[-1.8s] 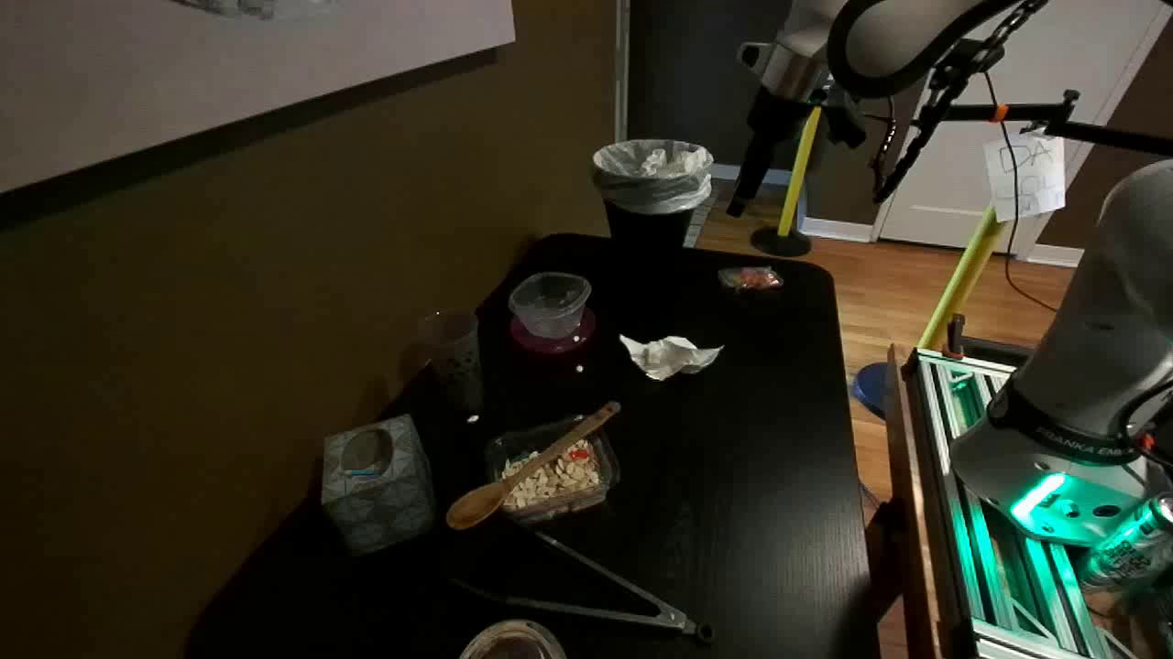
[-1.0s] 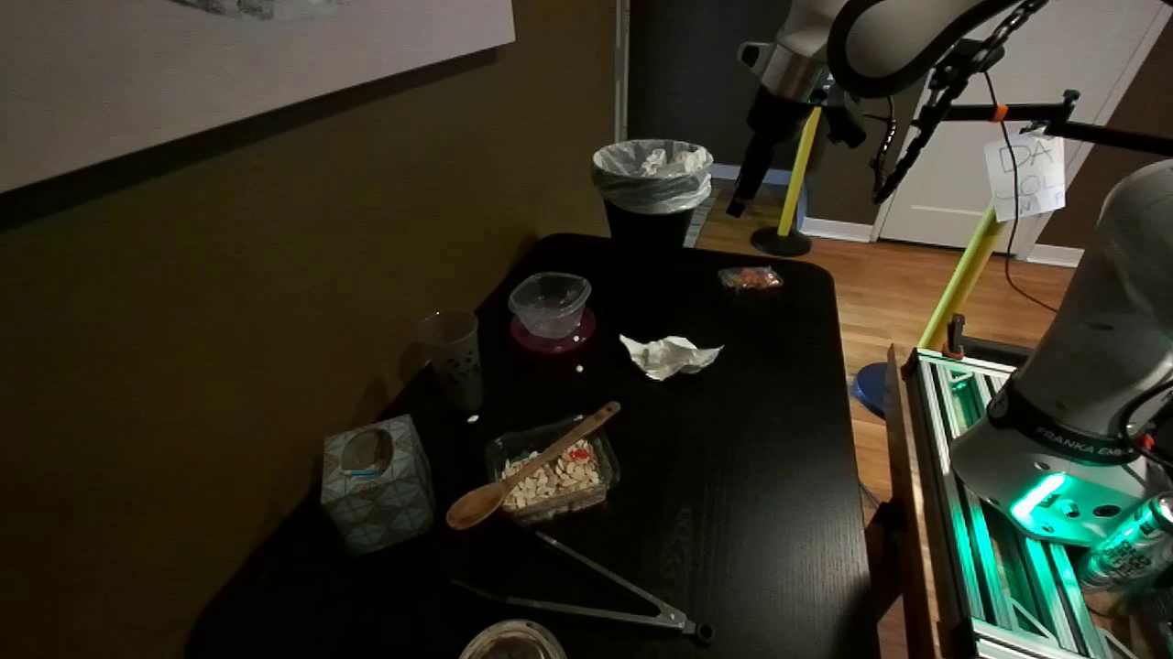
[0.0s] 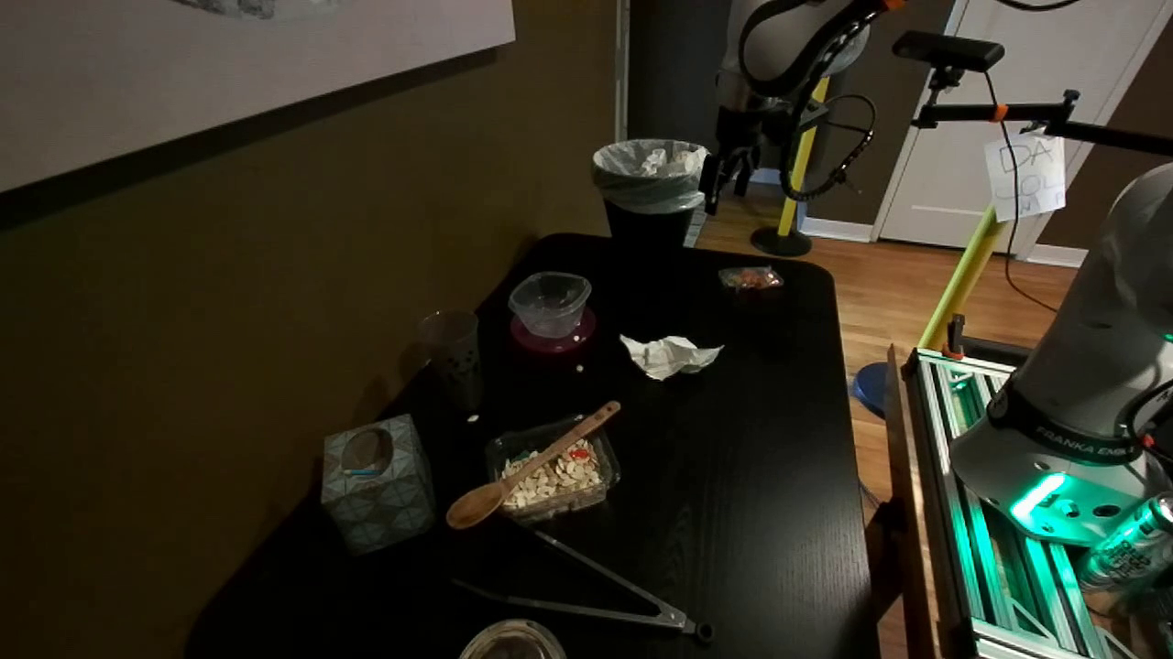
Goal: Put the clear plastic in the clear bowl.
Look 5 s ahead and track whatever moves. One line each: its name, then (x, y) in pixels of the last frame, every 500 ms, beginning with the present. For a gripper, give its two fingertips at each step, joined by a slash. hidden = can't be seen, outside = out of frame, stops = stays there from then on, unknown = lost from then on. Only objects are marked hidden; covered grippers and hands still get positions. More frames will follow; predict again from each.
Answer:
gripper: (739, 195)/(712, 213) (741, 193)/(713, 210) (741, 229)/(719, 246) (739, 226)/(717, 243) (748, 232)/(728, 251) (750, 244)/(731, 263) (748, 254)/(726, 273) (748, 269)/(728, 284) (741, 273)/(734, 278) (750, 268)/(750, 268) (753, 263)/(753, 263)

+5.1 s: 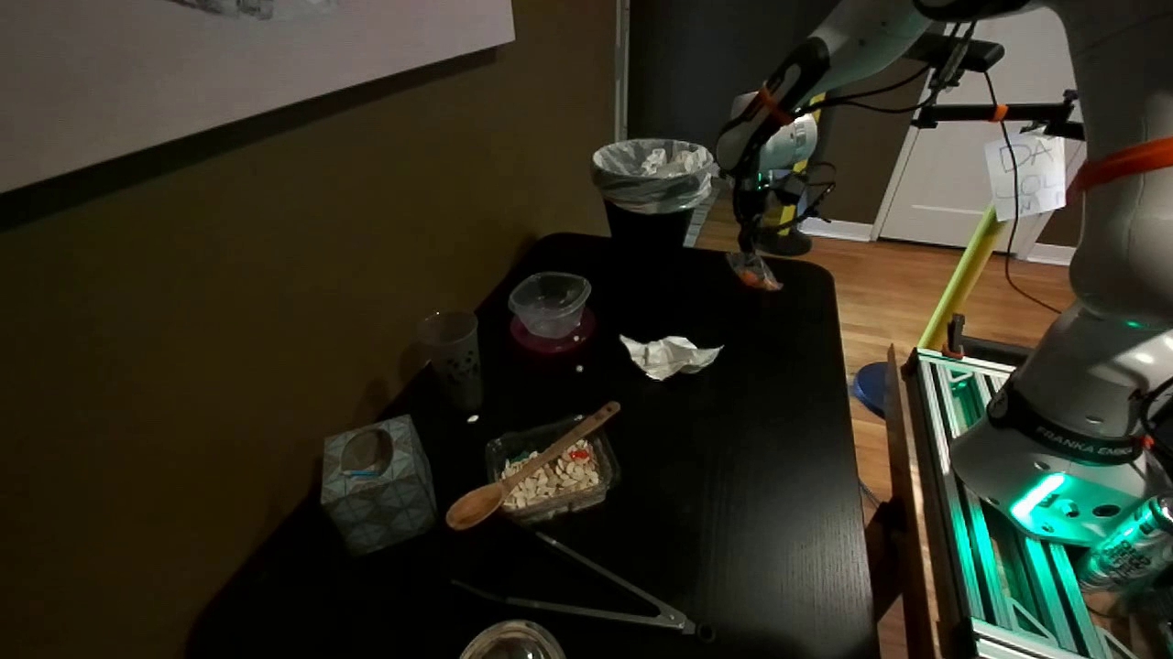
clear plastic bag with orange contents: (753, 271) (740, 269) (727, 268) (699, 260) (661, 249) (623, 238) (584, 232) (552, 251) (546, 286) (550, 298) (550, 306)
gripper: (752, 263)/(752, 263) (754, 261)/(754, 261) (737, 261)/(737, 262) (697, 250)/(697, 250) (631, 231)/(632, 231) (628, 229)/(628, 230) (586, 219)/(586, 219) (546, 240)/(547, 240) (543, 274)/(544, 274) (551, 288)/(551, 288) (549, 296)/(550, 297)

